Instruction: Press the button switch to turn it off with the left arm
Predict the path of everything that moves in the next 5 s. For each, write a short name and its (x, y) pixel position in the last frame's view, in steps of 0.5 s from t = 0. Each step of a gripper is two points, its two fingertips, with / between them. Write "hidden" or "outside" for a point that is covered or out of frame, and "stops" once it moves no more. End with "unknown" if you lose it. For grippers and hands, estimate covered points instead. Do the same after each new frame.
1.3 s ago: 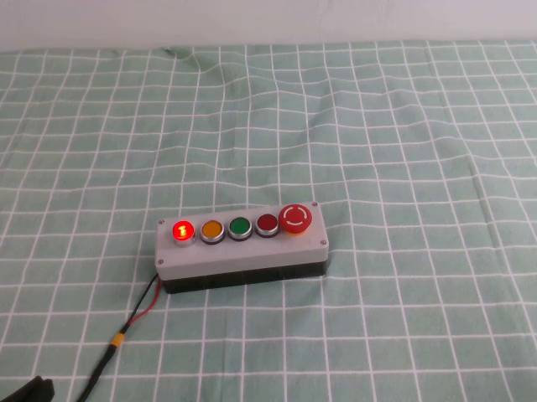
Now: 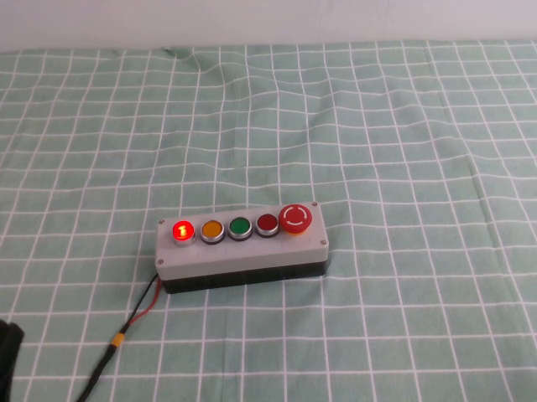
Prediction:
robot's left gripper: (10, 332)/(10, 332) outside outside outside outside (11, 204)/(11, 204) (113, 185)/(113, 185) (167, 218)/(167, 218) (177, 221)/(177, 221) (179, 233)/(179, 233) (165, 184)/(165, 184)

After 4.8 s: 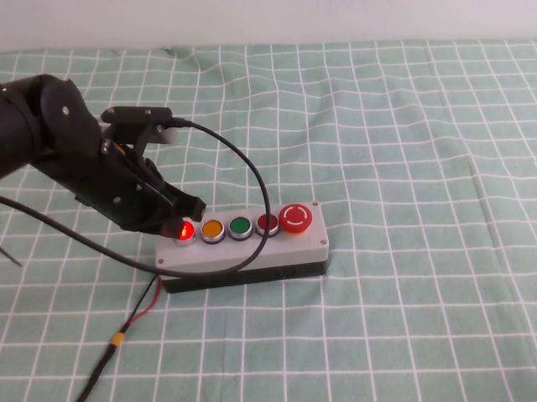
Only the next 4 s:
robot's left gripper: (178, 230)/(178, 230) (89, 132)/(89, 132) outside outside outside outside (4, 372)/(4, 372) (10, 386)/(10, 386) (10, 386)/(10, 386)

